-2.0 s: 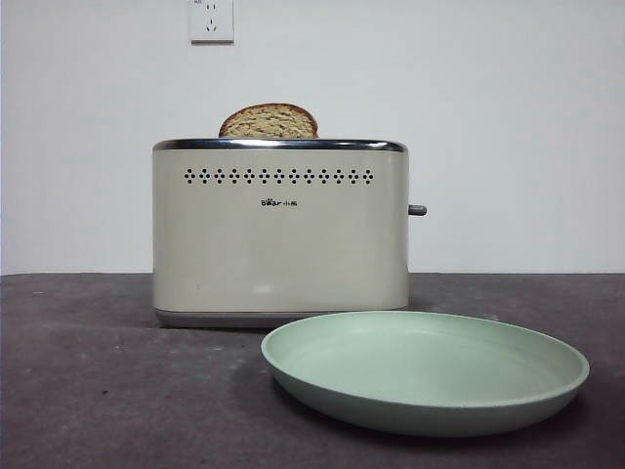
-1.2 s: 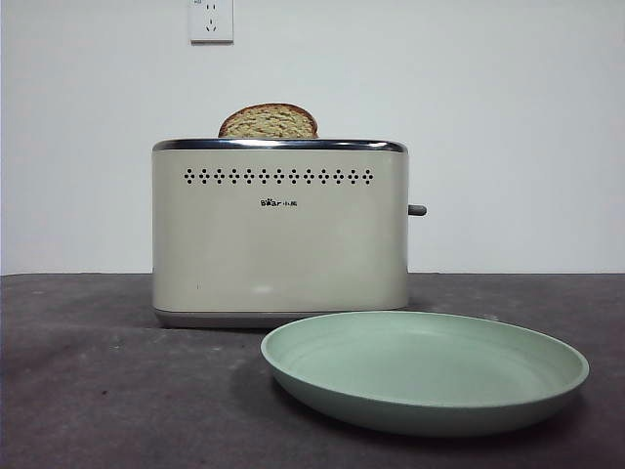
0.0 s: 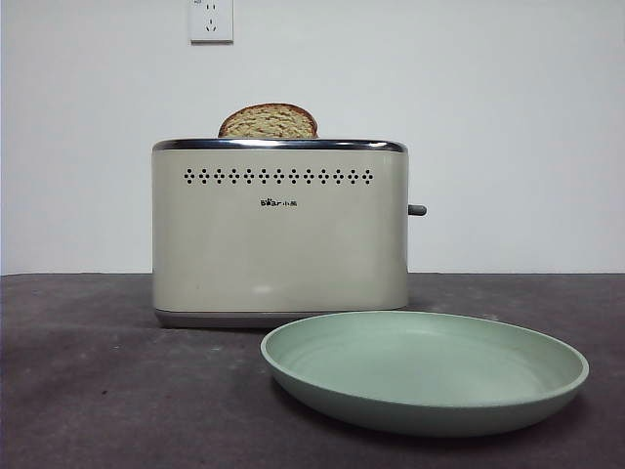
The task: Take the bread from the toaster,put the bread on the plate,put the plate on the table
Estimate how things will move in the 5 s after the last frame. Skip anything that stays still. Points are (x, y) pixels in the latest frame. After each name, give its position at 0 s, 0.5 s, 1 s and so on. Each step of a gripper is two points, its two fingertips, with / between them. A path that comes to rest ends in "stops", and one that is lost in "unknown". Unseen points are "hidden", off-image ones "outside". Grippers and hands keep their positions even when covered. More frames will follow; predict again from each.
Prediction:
slice of bread: (269, 174) (269, 174) (269, 174) (269, 174) (269, 174) (269, 174) (270, 170) (266, 64) (209, 16) (145, 0) (85, 12)
left gripper: outside outside outside (230, 10)/(196, 53) (263, 68)/(229, 94) (283, 114)/(250, 130) (274, 117)/(266, 117) (264, 9)/(256, 9) outside outside outside
right gripper: outside outside outside outside outside outside outside outside (601, 114)/(623, 147) (551, 188)/(609, 220) (506, 281)/(560, 304)

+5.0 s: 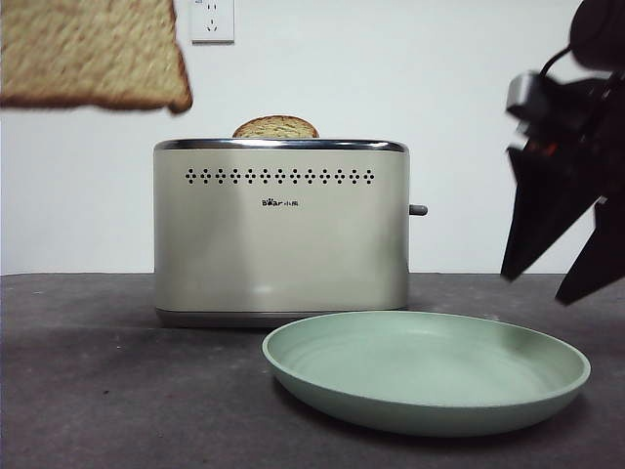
slice of bread: (86, 12) (64, 22) (80, 5) (113, 1) (200, 95) (236, 169) (261, 216) (275, 314) (278, 380) stops
light green plate: (425, 372) (425, 372) (400, 346) (345, 273) (253, 215) (228, 211) (249, 230) (265, 318) (272, 387) stops
left gripper: outside outside outside outside (216, 23)/(191, 47) (245, 57)/(194, 109) (239, 52)/(209, 46) outside outside outside outside
right gripper: (506, 278)/(561, 302) (510, 355)/(541, 363) (494, 325)/(506, 327) (449, 243)/(461, 245) (382, 197)/(394, 200) (366, 191)/(377, 194) (379, 203)/(390, 206) (387, 280)/(397, 282) (381, 345)/(410, 357) (401, 166)/(443, 195) outside

